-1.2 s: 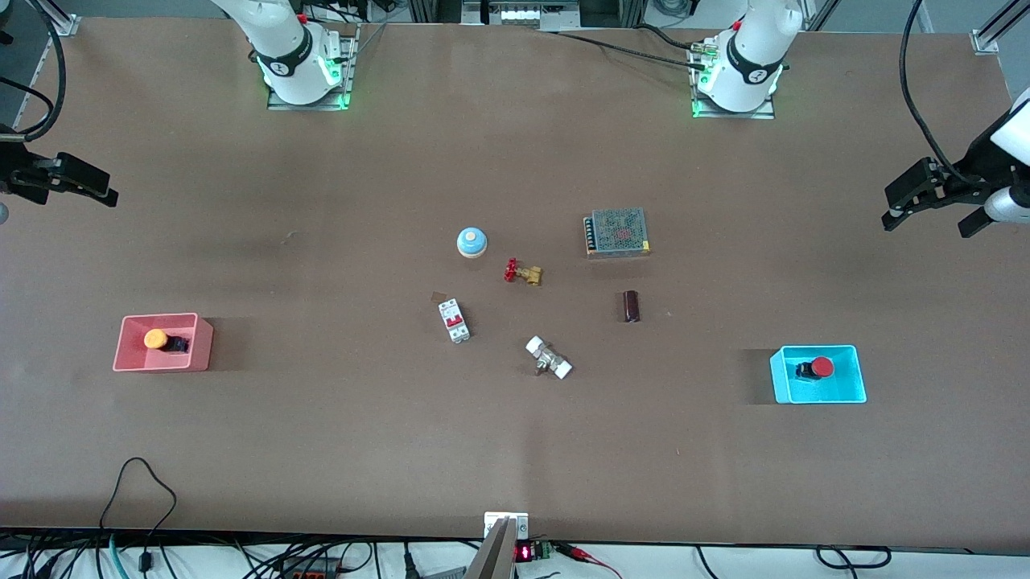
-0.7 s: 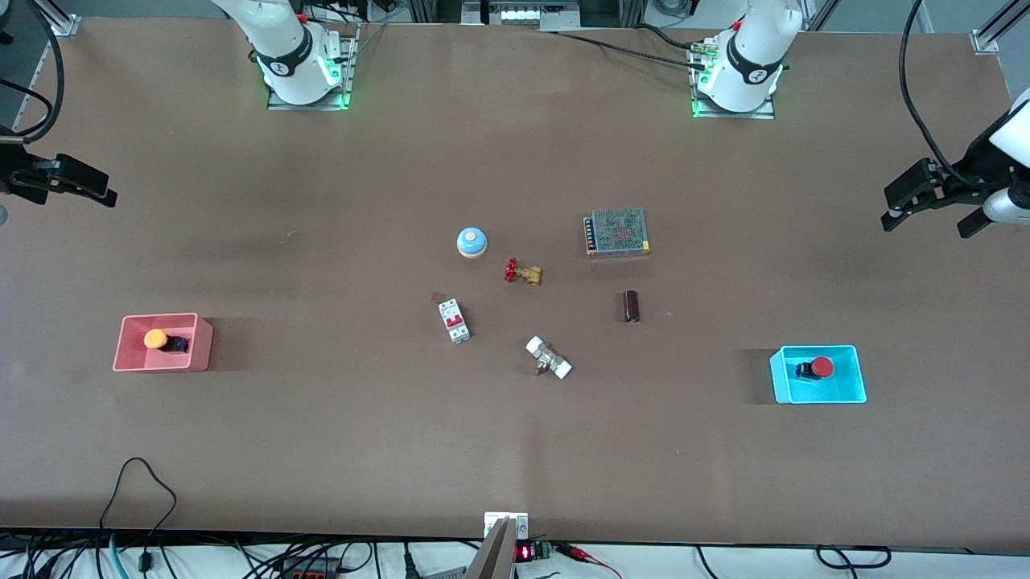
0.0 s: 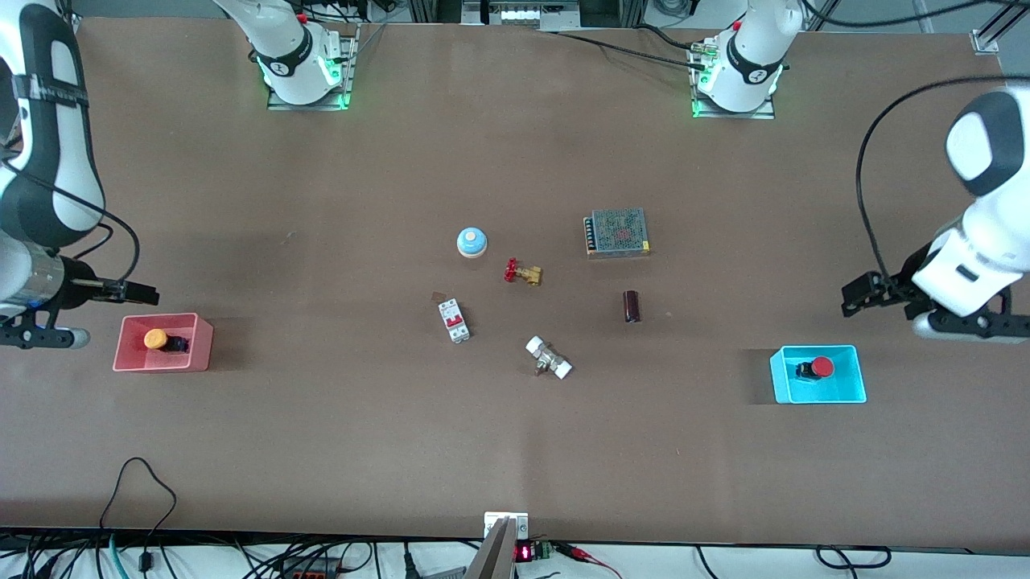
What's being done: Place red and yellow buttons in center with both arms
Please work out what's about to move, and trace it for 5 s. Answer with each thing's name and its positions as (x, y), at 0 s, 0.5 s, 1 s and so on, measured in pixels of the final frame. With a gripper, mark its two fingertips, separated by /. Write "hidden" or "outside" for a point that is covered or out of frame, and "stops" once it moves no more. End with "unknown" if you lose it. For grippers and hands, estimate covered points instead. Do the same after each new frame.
yellow push button: (164, 341) (164, 341) (164, 341) (164, 341) (164, 341) (147, 336) (130, 330) (210, 314) (278, 307) (312, 310) (324, 314)
red push button: (816, 368) (816, 368) (816, 368) (816, 368) (816, 368) (796, 363) (775, 357) (681, 346) (661, 346) stops
robot's left gripper: (846, 312)/(904, 315) (815, 344)/(863, 344) (807, 360)/(852, 358) (802, 364)/(840, 363) (808, 367)/(828, 366) (822, 373)/(843, 373) (766, 354)/(787, 353) (670, 345)/(690, 343) (652, 346)/(674, 343) (651, 354)/(694, 347) (711, 347)/(760, 342)
robot's right gripper: (103, 296)/(154, 300) (114, 324)/(161, 325) (131, 334)/(177, 334) (137, 339)/(182, 336) (148, 338)/(191, 335) (157, 344)/(177, 342) (118, 334)/(141, 332) (196, 312)/(216, 308) (268, 308)/(287, 307) (301, 309)/(320, 310) (313, 317)/(331, 318)

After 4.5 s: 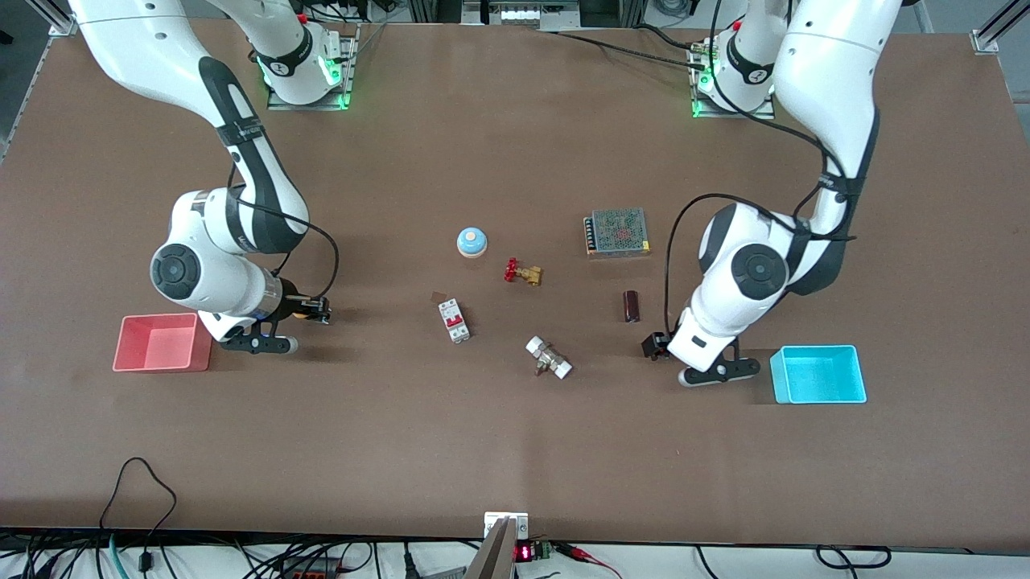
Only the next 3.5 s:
robot's left gripper: (653, 355)/(696, 348) (716, 346)/(766, 341) (808, 316)/(865, 316) (865, 265)/(929, 269) (900, 223)/(970, 227) (915, 216)/(986, 220) stops
robot's right gripper: (303, 310)/(321, 311) (314, 317)/(332, 318) (314, 317)/(339, 318) (292, 321)/(334, 324) (182, 290)/(235, 297) (109, 283)/(168, 286) (48, 255)/(110, 260) (62, 236)/(124, 238)

